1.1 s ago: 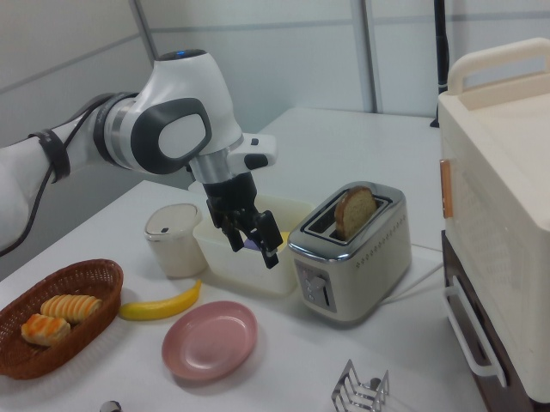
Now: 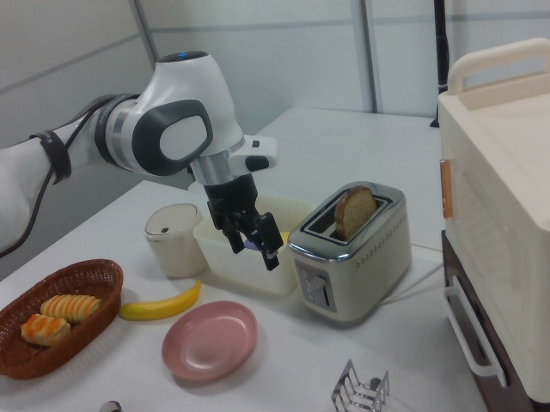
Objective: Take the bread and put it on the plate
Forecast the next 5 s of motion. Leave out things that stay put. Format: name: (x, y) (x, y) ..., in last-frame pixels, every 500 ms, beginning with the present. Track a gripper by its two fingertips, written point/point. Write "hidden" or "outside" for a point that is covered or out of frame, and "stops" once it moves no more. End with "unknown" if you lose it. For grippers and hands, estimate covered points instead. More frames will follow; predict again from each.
slice of bread: (355, 226) (355, 226) (355, 226) (356, 223) (357, 221) (357, 218) (330, 215) (300, 212) (262, 258) (222, 315) (209, 332)
gripper: (273, 267)/(242, 252) (287, 250)/(256, 236) (320, 215)/(287, 203) (346, 224)/(314, 212) (358, 218)/(336, 209) (352, 206)/(348, 205) (340, 145)/(336, 144) (306, 172)/(303, 171) (236, 234)/(231, 233) (216, 291)/(212, 291) (214, 308)/(210, 307)

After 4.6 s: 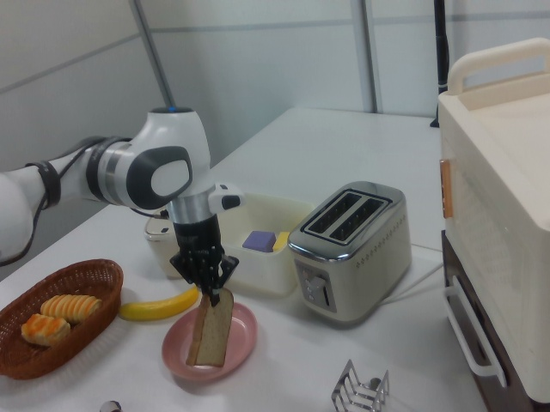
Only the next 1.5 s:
gripper: (216, 302)/(211, 302) (218, 306)/(210, 304) (229, 293)/(195, 286) (234, 270)/(202, 260)

